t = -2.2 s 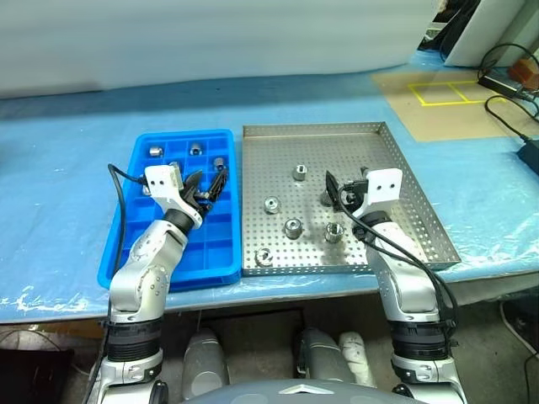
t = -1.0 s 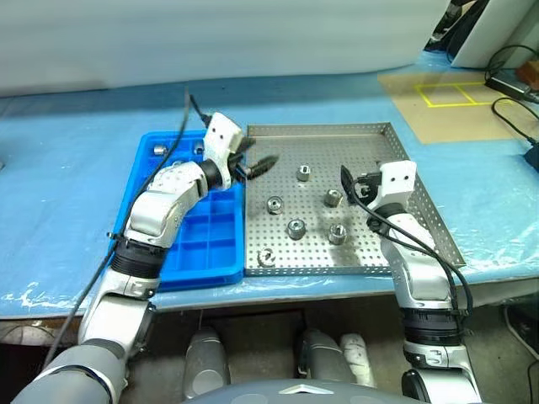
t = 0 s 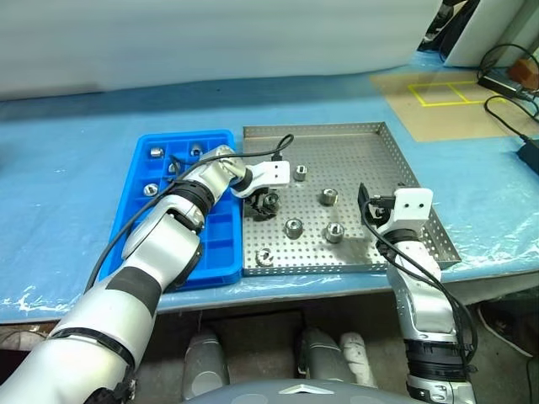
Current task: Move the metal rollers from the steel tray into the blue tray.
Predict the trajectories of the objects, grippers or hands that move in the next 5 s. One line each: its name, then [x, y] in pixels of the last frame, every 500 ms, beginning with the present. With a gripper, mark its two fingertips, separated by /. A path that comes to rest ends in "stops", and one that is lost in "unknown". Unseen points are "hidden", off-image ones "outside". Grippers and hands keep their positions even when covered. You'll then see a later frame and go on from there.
metal roller: [271, 202] [274, 203] [265, 200] [214, 195] [158, 206] [157, 217] [166, 220] [165, 221] hidden [139, 235] [140, 235]
metal roller: [293, 228] [294, 229] [292, 230] [294, 230] [308, 233] [316, 233] [315, 233] [308, 231] [295, 229] stops
metal roller: [334, 232] [334, 233] [332, 233] [335, 234] [348, 240] [355, 243] [355, 242] [350, 239] [336, 234] stops
metal roller: [300, 173] [300, 174] [298, 173] [297, 172] hidden [328, 177] [326, 177] hidden [303, 173] stops
metal roller: [264, 258] [265, 258] [262, 260] [264, 261] [276, 259] [283, 257] [283, 257] [277, 258] [266, 258] stops
perforated steel tray: [335, 199] [336, 200] [333, 200] [336, 201] [354, 206] [364, 210] [363, 210] [355, 207] [338, 200] stops
left gripper: [268, 197]/[275, 212] [273, 197]/[276, 212] [265, 192]/[270, 207] [214, 186]/[223, 204] [155, 199]/[170, 212] [147, 206]/[167, 217] [165, 181]/[189, 200] [229, 170]/[244, 198] [288, 199]/[291, 231] [300, 211]/[301, 241] [300, 216]/[301, 242]
right gripper: [361, 183]/[400, 183] [361, 181]/[400, 181] [341, 176]/[377, 172] [273, 184]/[294, 162] [237, 217]/[241, 185] [232, 214]/[238, 183] [249, 205]/[258, 176] [284, 199]/[298, 175] [315, 205]/[337, 186] [322, 204]/[347, 188] [316, 205]/[343, 189]

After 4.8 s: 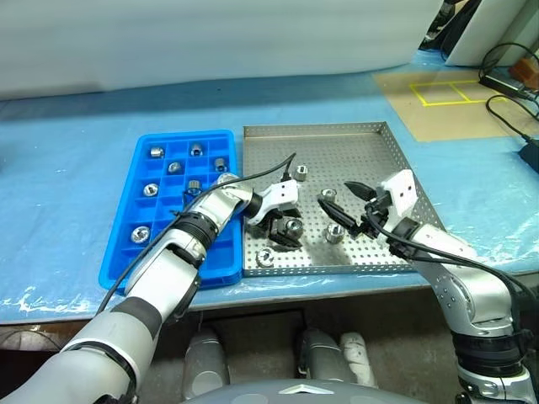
metal roller: [141, 235] [140, 236] hidden [145, 232] hidden hidden [152, 226] [149, 229] [136, 239] stops
metal roller: [294, 228] [292, 225] [259, 198] [200, 189] [185, 196] [179, 197] [183, 203] [180, 205] [168, 210] stops
metal roller: [334, 232] [333, 233] [328, 231] [341, 237] [344, 237] [344, 237] [345, 237] [342, 236] [332, 231] stops
metal roller: [301, 173] [300, 173] [293, 172] [307, 173] hidden hidden [314, 174] [310, 173] [296, 172] stops
perforated steel tray: [336, 199] [335, 199] [328, 198] [343, 202] [346, 203] [348, 203] [349, 204] [344, 202] [331, 198] stops
left gripper: [302, 216]/[302, 246] [297, 215]/[299, 236] [264, 190]/[269, 208] [205, 181]/[213, 195] [188, 190]/[199, 202] [174, 189]/[192, 202] [200, 166]/[217, 184] [303, 189]/[312, 213] [331, 219]/[334, 243] [336, 217]/[344, 242] [335, 221]/[341, 241]
right gripper: [318, 199]/[344, 183] [314, 215]/[340, 198] [347, 220]/[370, 200] [259, 208]/[271, 180] [257, 211]/[268, 182] [256, 210]/[268, 181] [275, 205]/[288, 178] [333, 198]/[354, 178] [358, 201]/[386, 185] [353, 209]/[380, 192] [349, 210]/[376, 194]

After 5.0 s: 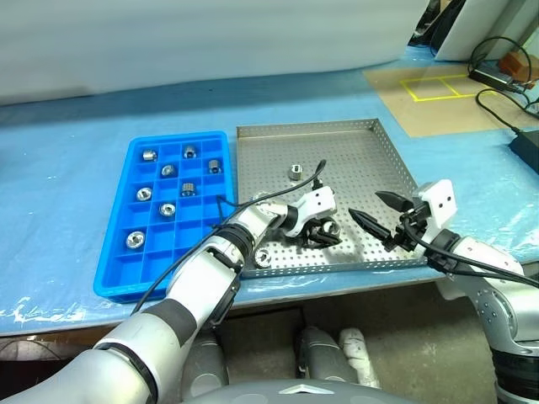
metal roller: [136, 240] [132, 242] [141, 236] [159, 224] [163, 222] hidden hidden hidden hidden hidden [146, 230]
metal roller: [168, 210] hidden hidden [192, 199] [195, 199] hidden hidden hidden hidden hidden hidden
metal roller: [330, 228] [269, 189] [207, 191] [159, 239] [176, 243] [174, 248] [173, 252] [171, 255] stops
metal roller: hidden [324, 195] [330, 197] hidden hidden hidden hidden [339, 196] [336, 195] [334, 195] [285, 184]
metal roller: [295, 172] [294, 172] [303, 173] [322, 176] [325, 177] [319, 175] [312, 174] [307, 173] stops
metal roller: [262, 258] [261, 261] [267, 259] [280, 258] [284, 258] [279, 257] [273, 256] [270, 256] stops
perforated steel tray: [330, 198] [329, 198] [339, 199] [358, 206] [362, 208] [355, 205] [347, 202] [342, 200] stops
left gripper: [335, 221]/[341, 241] [275, 182]/[283, 199] [210, 182]/[222, 196] [160, 229]/[176, 245] [177, 233]/[190, 250] [214, 210]/[227, 228] [251, 186]/[265, 207] [273, 176]/[286, 198] [262, 177]/[276, 200] [251, 179]/[265, 201] [205, 185]/[223, 207]
right gripper: [349, 210]/[376, 194] [339, 215]/[361, 194] [280, 205]/[290, 178] [234, 221]/[234, 189] [233, 229]/[231, 197] [265, 219]/[270, 193] [296, 210]/[309, 189] [317, 198]/[336, 184] [316, 197]/[334, 185] [315, 196]/[331, 185] [268, 191]/[279, 177]

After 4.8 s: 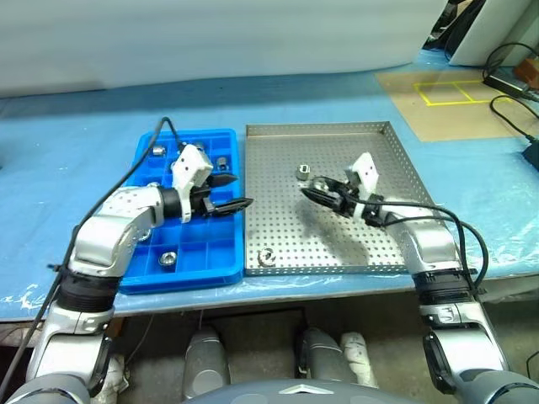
metal roller: [142, 233] [151, 226] [163, 220] [160, 221] hidden [147, 231] hidden hidden [160, 221] hidden hidden
metal roller: hidden [183, 201] [195, 196] [192, 197] [183, 202] hidden hidden hidden [193, 197] [189, 199] [183, 201]
metal roller: [168, 258] [174, 256] [184, 247] [182, 249] [173, 253] [170, 256] [168, 257] [175, 253] [182, 249] [179, 251] [174, 254]
metal roller: [319, 185] [235, 182] [230, 183] [234, 202] [231, 203] [227, 203] [226, 203] hidden hidden hidden [230, 203]
metal roller: [303, 173] hidden [326, 174] [323, 174] [311, 174] [308, 173] [306, 173] [252, 192] [198, 211] [201, 218] [203, 225]
metal roller: [266, 258] [274, 259] [282, 256] [280, 258] [270, 257] [269, 258] [267, 257] [273, 257] [280, 258] [276, 257] [271, 257]
perforated steel tray: [338, 199] [350, 204] [362, 207] [359, 207] [345, 202] [343, 201] [340, 200] [349, 204] [358, 208] [353, 206] [347, 203]
left gripper: [237, 178]/[253, 200] [157, 196]/[179, 216] [157, 199]/[182, 217] [174, 189]/[195, 208] [206, 184]/[223, 205] [217, 183]/[235, 203] [217, 185]/[234, 205] [184, 190]/[204, 210] [150, 194]/[174, 214] [169, 191]/[190, 211] [197, 186]/[213, 208]
right gripper: [301, 189]/[316, 178] [219, 193]/[225, 175] [216, 194]/[222, 177] [227, 192]/[236, 170] [300, 134]/[322, 121] [296, 157]/[318, 152] [294, 172]/[310, 165] [241, 197]/[253, 184] [188, 222]/[196, 203] [229, 243]/[234, 218] [280, 267]/[278, 238]

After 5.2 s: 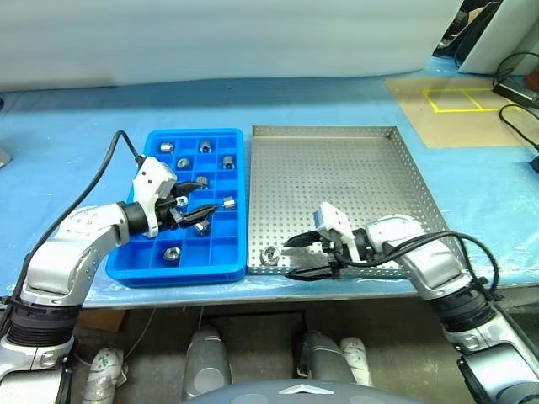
metal roller: [269, 256] [272, 258] [271, 258] [267, 264] [269, 264] [282, 227] [257, 211] [222, 233] [232, 245] [229, 252] [222, 252]
perforated steel tray: [344, 203] [346, 205] [346, 205] [342, 207] [345, 209] [338, 210] [344, 214] [349, 215] [352, 215] [348, 214] [340, 211]
left gripper: [203, 184]/[218, 206] [203, 188]/[219, 210] [202, 190]/[219, 211] [205, 191]/[221, 213] [205, 190]/[222, 212] [206, 193]/[222, 214] [185, 194]/[205, 214] [177, 214]/[195, 237] [185, 206]/[204, 228] [212, 185]/[232, 204] [242, 164]/[262, 180]
right gripper: [285, 275]/[283, 245] [278, 272]/[279, 242] [267, 255]/[271, 226] [263, 267]/[268, 236] [265, 266]/[269, 248] [280, 225]/[283, 217] [254, 210]/[256, 199] [220, 231]/[223, 221] [245, 219]/[249, 207] [303, 173]/[314, 164] [345, 154]/[364, 152]

